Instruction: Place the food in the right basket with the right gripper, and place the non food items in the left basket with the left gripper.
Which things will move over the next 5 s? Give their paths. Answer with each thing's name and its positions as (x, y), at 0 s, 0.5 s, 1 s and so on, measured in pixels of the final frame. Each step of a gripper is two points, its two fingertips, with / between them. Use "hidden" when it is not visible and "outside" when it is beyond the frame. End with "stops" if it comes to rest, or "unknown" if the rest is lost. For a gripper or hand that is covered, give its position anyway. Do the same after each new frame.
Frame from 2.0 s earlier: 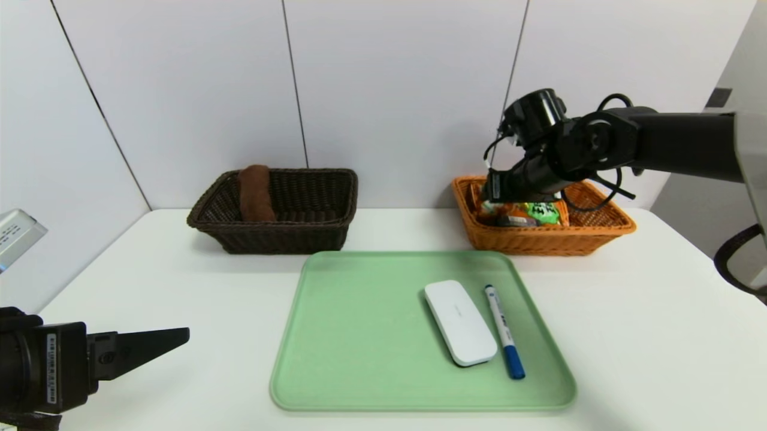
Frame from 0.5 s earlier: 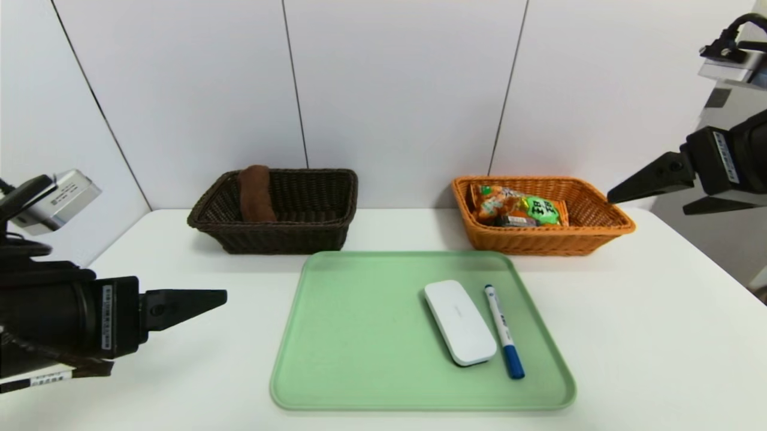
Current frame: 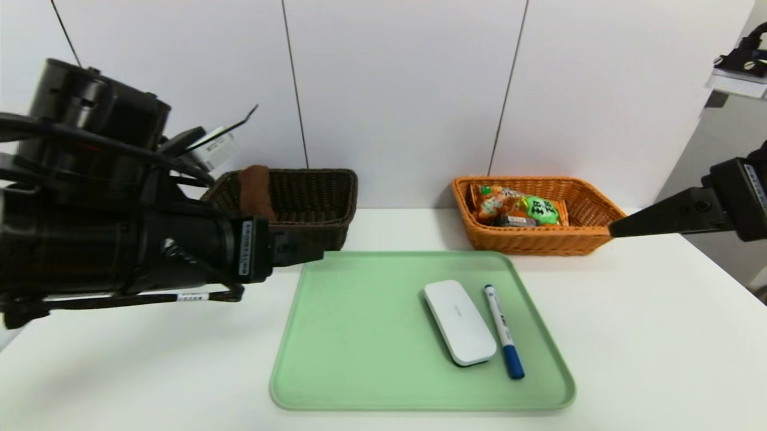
white flat case: (460, 322) (460, 322) (460, 322) (460, 322) (460, 322) (460, 322) (460, 322) (459, 322) (453, 323) (439, 301) (392, 248)
robot's left gripper: (253, 254)/(317, 251) (332, 250)/(398, 242) (374, 268)/(438, 259) (393, 275)/(458, 273) (403, 289)/(467, 288) (411, 295)/(475, 295) (417, 300)/(481, 301) (422, 308)/(485, 311) (431, 313)/(471, 316) (426, 304)/(462, 305) (374, 242)/(411, 242)
robot's right gripper: (619, 234)/(682, 228) (591, 239)/(651, 226) (583, 255)/(644, 241) (573, 264)/(633, 251) (576, 274)/(636, 260) (575, 281)/(635, 266) stops

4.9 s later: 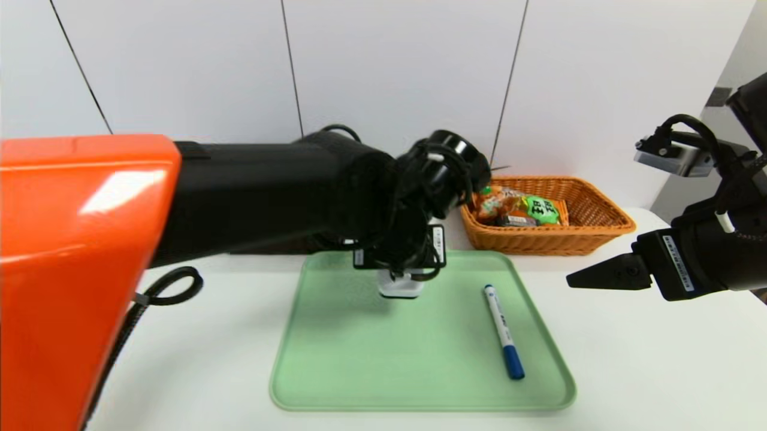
white flat case: (404, 257) (317, 191) (284, 167) (290, 170) (297, 187) (306, 211) (308, 217) (308, 217) (308, 217) hidden hidden
robot's left gripper: (384, 253)/(421, 252) (305, 183)/(341, 187) (268, 155)/(296, 170) (289, 155)/(309, 175) (298, 179)/(316, 197) (295, 176)/(320, 198) (288, 156)/(326, 171) (347, 177)/(399, 182) (391, 223)/(456, 229) (441, 270)/(513, 288) (462, 300)/(533, 320)
robot's right gripper: (576, 284)/(636, 269) (578, 283)/(638, 268) (577, 285)/(636, 269) (577, 288)/(636, 272) (580, 293)/(640, 278) (577, 291)/(637, 277) (575, 283)/(636, 272) (583, 265)/(647, 263) (591, 252)/(656, 254) (602, 246)/(667, 250) (605, 248)/(671, 253)

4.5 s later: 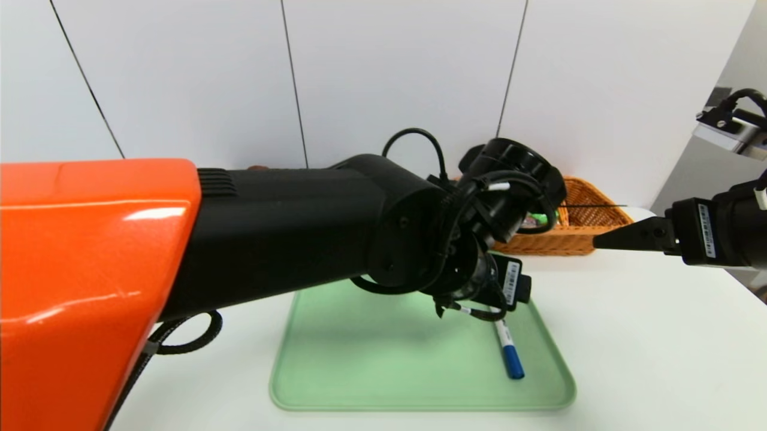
white marker with blue cap: (503, 332) (503, 332) (503, 332) (503, 332) hidden hidden (398, 227) (347, 199) (287, 171) (299, 194) (309, 214)
robot's left gripper: (438, 267)/(510, 284) (463, 299)/(534, 320) (459, 307)/(523, 326) (455, 311)/(518, 330) (467, 316)/(496, 326) (476, 320)/(484, 323) (440, 267)/(447, 270) (340, 173)/(346, 176) (294, 163)/(298, 167) (312, 182)/(315, 186) (311, 191)/(324, 205)

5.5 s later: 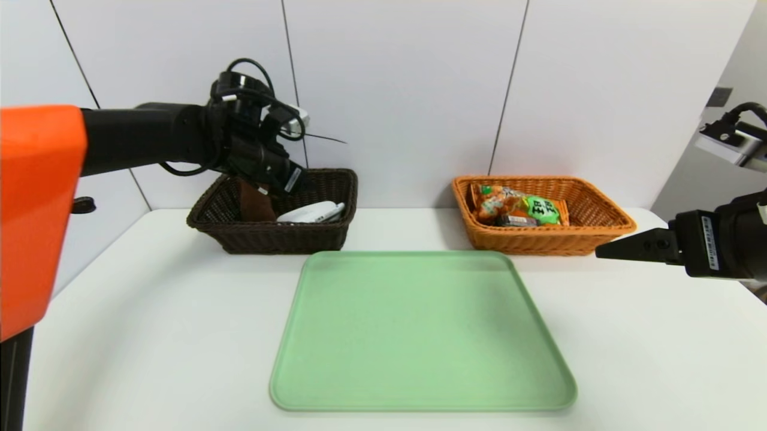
robot's left gripper: (288, 171)/(316, 188) (217, 167)/(270, 165) (85, 242)/(167, 233) outside/(63, 371) outside outside outside outside outside outside outside
robot's right gripper: (604, 256)/(668, 261) (620, 250)/(685, 253) (688, 266)/(752, 258) outside outside outside outside outside outside outside outside

